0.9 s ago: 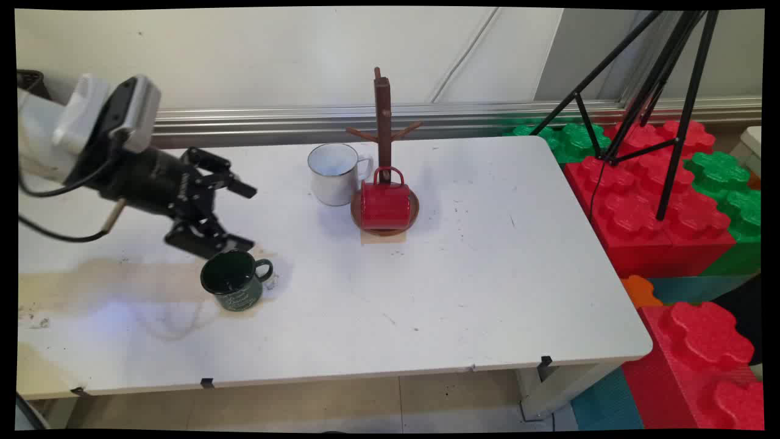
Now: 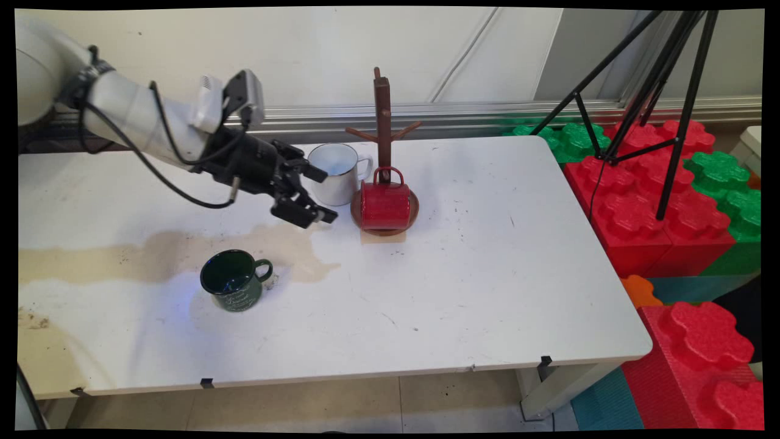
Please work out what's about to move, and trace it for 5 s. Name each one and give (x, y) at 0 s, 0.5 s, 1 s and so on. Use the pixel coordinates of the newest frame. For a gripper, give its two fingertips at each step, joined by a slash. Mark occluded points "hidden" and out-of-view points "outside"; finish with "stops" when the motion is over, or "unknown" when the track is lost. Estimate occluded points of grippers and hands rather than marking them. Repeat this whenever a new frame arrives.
red mug: (385, 204) (385, 204) (385, 204) (385, 204) (386, 203) (386, 203) (387, 203) (389, 204) (387, 207) (380, 211) (372, 216)
robot gripper: (325, 176)/(335, 217) (343, 190)/(356, 226) (356, 199)/(369, 230) (370, 204)/(384, 233) (378, 206)/(392, 233) (385, 205)/(399, 232) (389, 209)/(400, 230) (389, 215)/(395, 226) (385, 222)/(388, 227) (375, 229)/(377, 234) (366, 235)/(367, 241)

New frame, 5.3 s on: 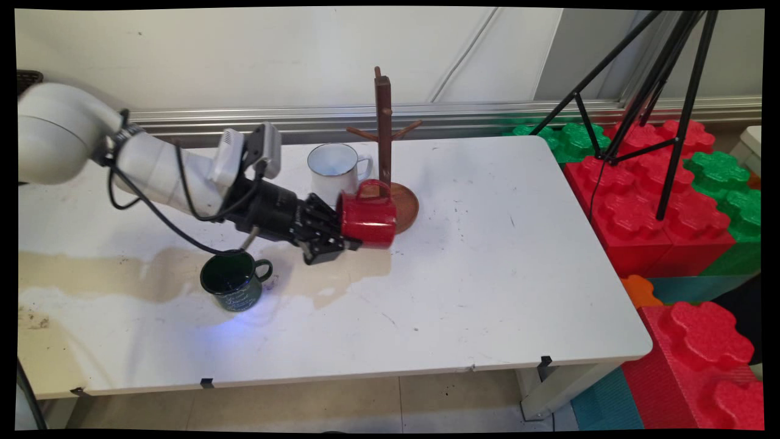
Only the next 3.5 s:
red mug: (368, 218) (328, 200) (288, 183) (251, 178) (242, 184) (245, 196) (247, 203) (247, 206)
robot gripper: (361, 239)/(361, 245) (320, 221)/(320, 227) (279, 205)/(278, 210) (240, 198)/(237, 202) (229, 200)/(225, 204) (232, 211)/(228, 213) (233, 217)/(228, 220) (233, 220)/(228, 222)

